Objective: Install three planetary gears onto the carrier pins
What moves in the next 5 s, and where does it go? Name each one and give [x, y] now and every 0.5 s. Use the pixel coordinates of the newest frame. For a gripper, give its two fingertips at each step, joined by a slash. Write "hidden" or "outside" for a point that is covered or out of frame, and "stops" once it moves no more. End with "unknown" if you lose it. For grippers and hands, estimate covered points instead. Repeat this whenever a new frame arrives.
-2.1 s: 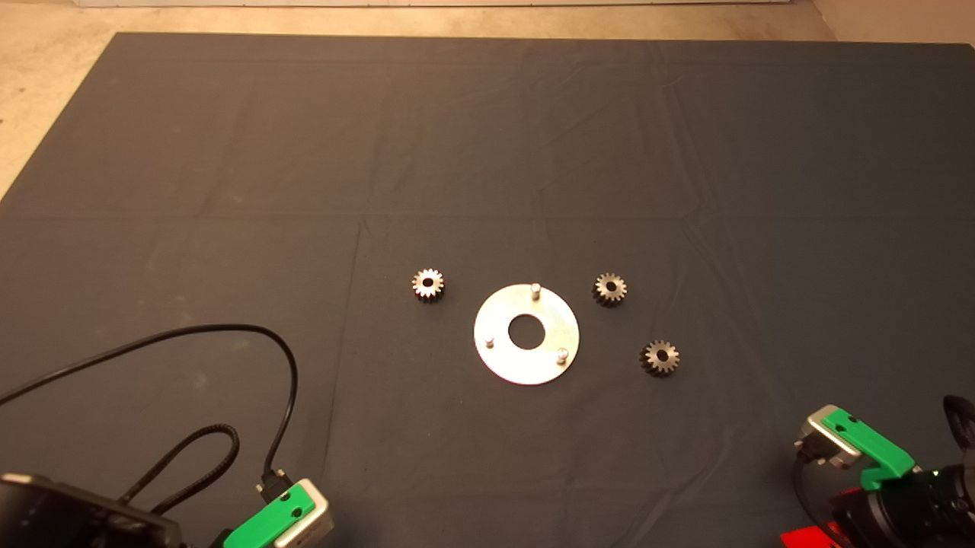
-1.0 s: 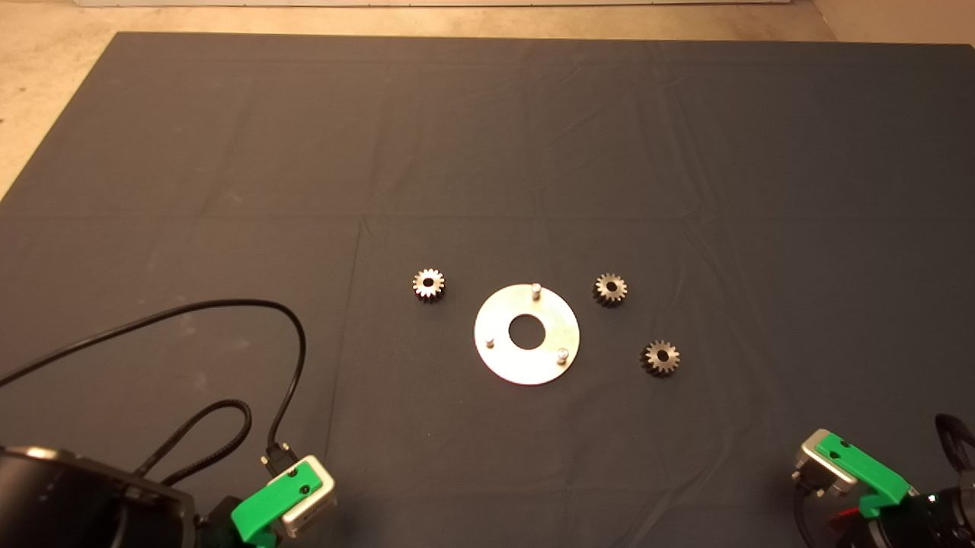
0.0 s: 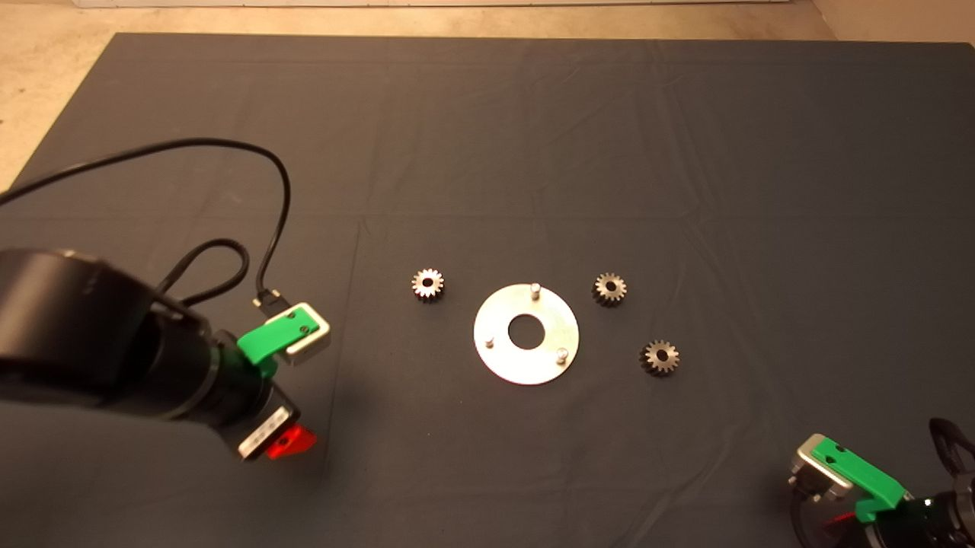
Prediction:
robot's left gripper: [257, 385]/[305, 438] [301, 329]/[347, 373] [350, 293]/[395, 331] [373, 277]/[417, 312] [397, 275]/[441, 309] [407, 272]/[451, 304] [419, 271]/[457, 298] [421, 282]/[454, 305] [423, 281]/[449, 299] [426, 280]/[444, 293] [425, 280]/[442, 292]

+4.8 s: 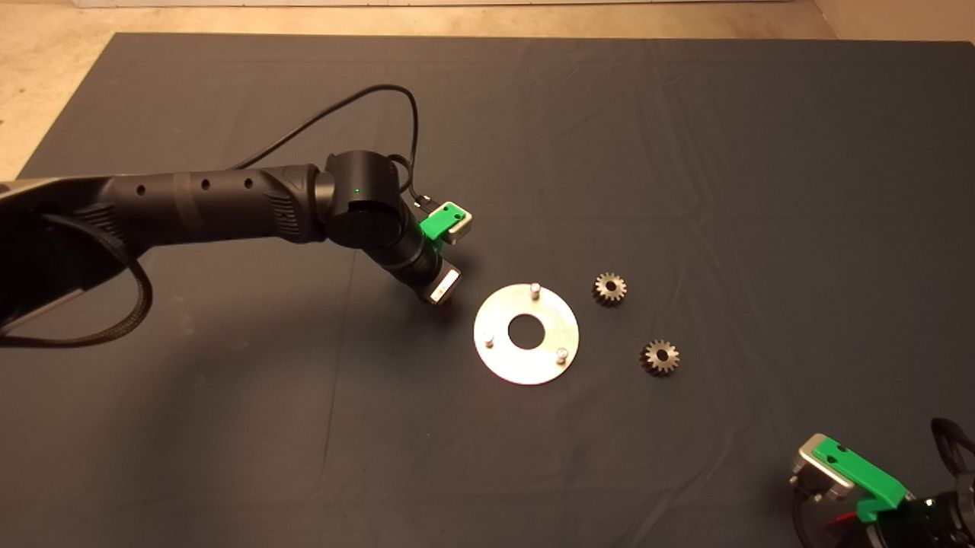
robot's left gripper: [425, 280]/[443, 292] [426, 280]/[441, 292] [411, 298]/[424, 310] [425, 318]/[437, 332] [466, 335]/[478, 349] [484, 337]/[495, 351] [483, 329]/[495, 342] [481, 322]/[493, 334] [491, 328]/[502, 340] stops
robot's right gripper: outside/[826, 531] outside/[827, 531] outside/[826, 531] outside/[826, 531] outside/[827, 531] outside/[834, 531] outside/[852, 533] stops

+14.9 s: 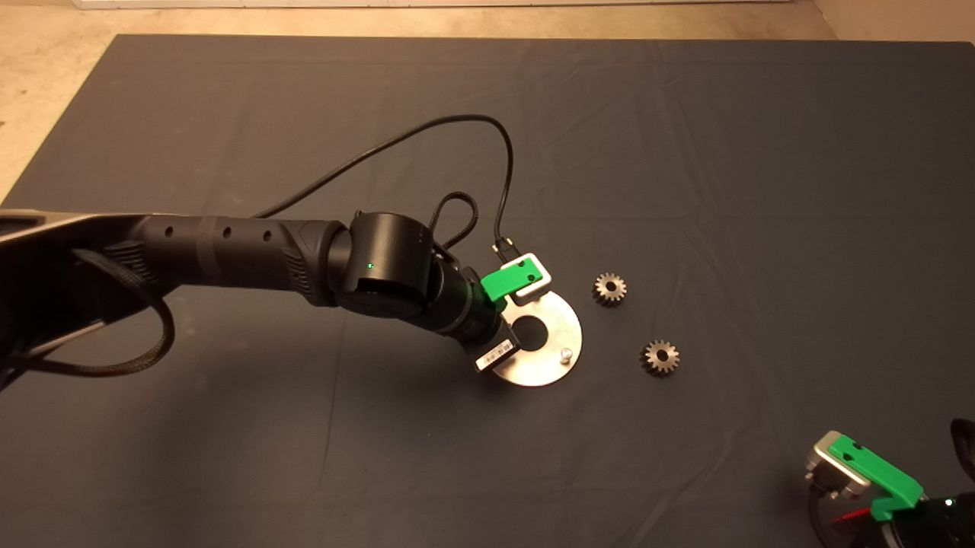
robot's left gripper: [500, 333]/[508, 346] [493, 341]/[502, 354] [492, 345]/[500, 358] [491, 346]/[499, 359] [488, 343]/[499, 361] [489, 342]/[502, 364] [486, 341]/[502, 366] [456, 298]/[477, 333] [320, 328]/[344, 363] [296, 404]/[327, 443] [307, 434]/[342, 473]
robot's right gripper: outside/[832, 528] outside/[833, 529] outside/[835, 529] outside/[835, 528] outside/[835, 528] outside/[835, 527] outside/[836, 527] outside/[836, 525] [772, 482]/[807, 442] [773, 393]/[813, 355] [770, 393]/[811, 355]

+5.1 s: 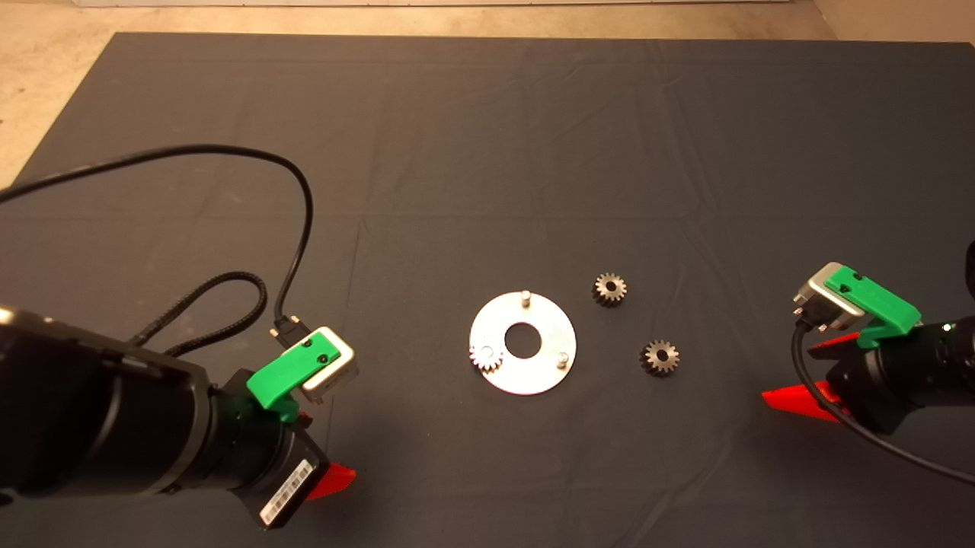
robot's left gripper: [309, 435]/[345, 474] [333, 443]/[371, 480] [348, 509]/[386, 546] [352, 542]/outside stops
robot's right gripper: [770, 392]/[811, 355] [729, 398]/[764, 356] [690, 402]/[723, 363] [683, 408]/[715, 368] [684, 388]/[717, 352] [681, 379]/[714, 345] [650, 384]/[679, 348] [648, 377]/[678, 340] [656, 375]/[685, 336] [651, 388]/[678, 350] [653, 379]/[676, 347]

